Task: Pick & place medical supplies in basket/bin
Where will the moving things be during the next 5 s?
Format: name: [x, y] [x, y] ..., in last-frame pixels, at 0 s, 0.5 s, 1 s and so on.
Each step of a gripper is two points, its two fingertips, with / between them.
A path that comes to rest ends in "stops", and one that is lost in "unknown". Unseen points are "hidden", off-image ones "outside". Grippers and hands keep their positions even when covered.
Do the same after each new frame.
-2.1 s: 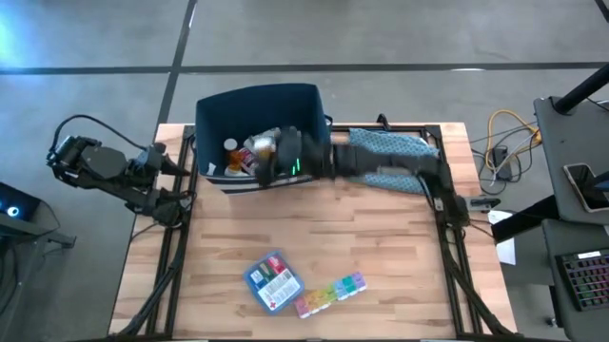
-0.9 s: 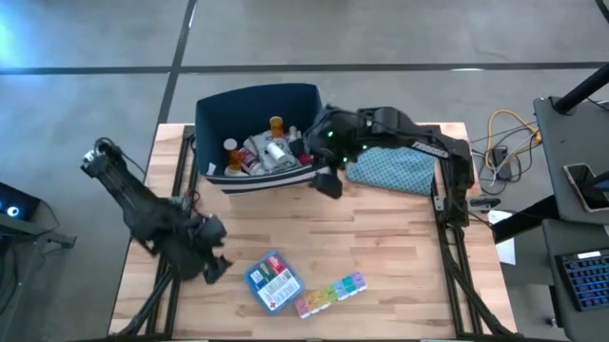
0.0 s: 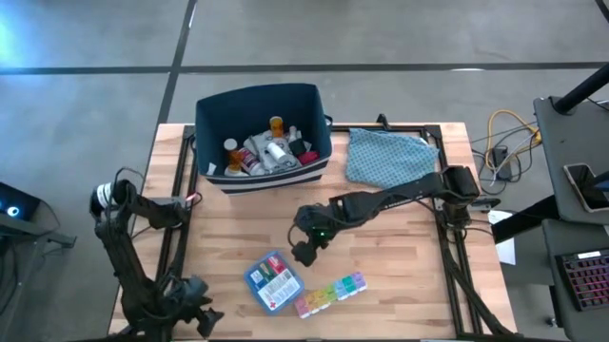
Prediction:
blue first aid kit: [274, 282] [274, 282] [275, 282] [277, 280] [281, 277] [284, 276] [283, 271] [281, 266] [264, 233] [268, 136] [256, 145]
robot's left gripper: [212, 303]/[224, 315] [224, 310]/[233, 318] [243, 293]/[253, 296] [258, 275]/[269, 276] [255, 287]/[267, 291] [265, 288]/[277, 292] [273, 272]/[284, 279] [275, 267]/[285, 275] [263, 235]/[269, 245] [217, 160]/[221, 175] [204, 146]/[208, 162]
robot's right gripper: [296, 259]/[305, 248] [296, 260]/[305, 252] [303, 264]/[311, 256] [304, 274]/[310, 267] [305, 276]/[313, 270] [301, 276]/[309, 268] [289, 274]/[296, 267] [287, 271]/[292, 264] [275, 242]/[275, 236] [270, 141]/[275, 137] [262, 135]/[269, 132]

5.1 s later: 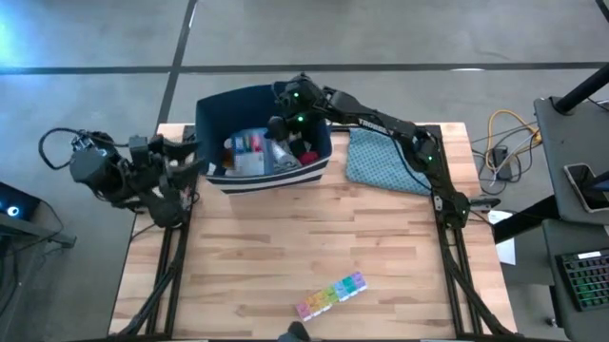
rainbow pill organizer: [331, 296] [331, 296] [331, 296] [331, 296] [331, 296] [331, 296] [317, 265] [291, 191] [264, 107] [288, 163] [288, 163]
robot's left gripper: [201, 143]/[205, 159] [207, 151]/[212, 168] [223, 169]/[229, 187] [226, 176]/[231, 193] [225, 175]/[229, 191] stops
robot's right gripper: [264, 136]/[272, 132] [306, 168]/[309, 149] [364, 241]/[353, 221] [364, 300]/[352, 280] [350, 298]/[343, 273] [351, 297]/[344, 274] [338, 280]/[336, 265] [308, 200]/[314, 185] [278, 129]/[285, 118] [290, 147]/[297, 127] [326, 120]/[336, 96]

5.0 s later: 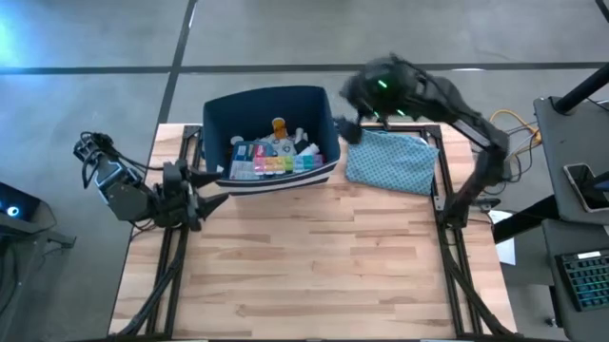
robot's left gripper: [221, 173]/[226, 191] [250, 194]/[249, 213] [242, 185]/[239, 202] [223, 185]/[216, 203] [239, 195]/[233, 211] [242, 199]/[238, 214] stops
robot's right gripper: [326, 120]/[336, 96] [338, 175]/[344, 153] [368, 192]/[372, 173] [377, 215]/[369, 191] [383, 215]/[373, 192] [379, 217]/[373, 197] [386, 218]/[379, 197] stops

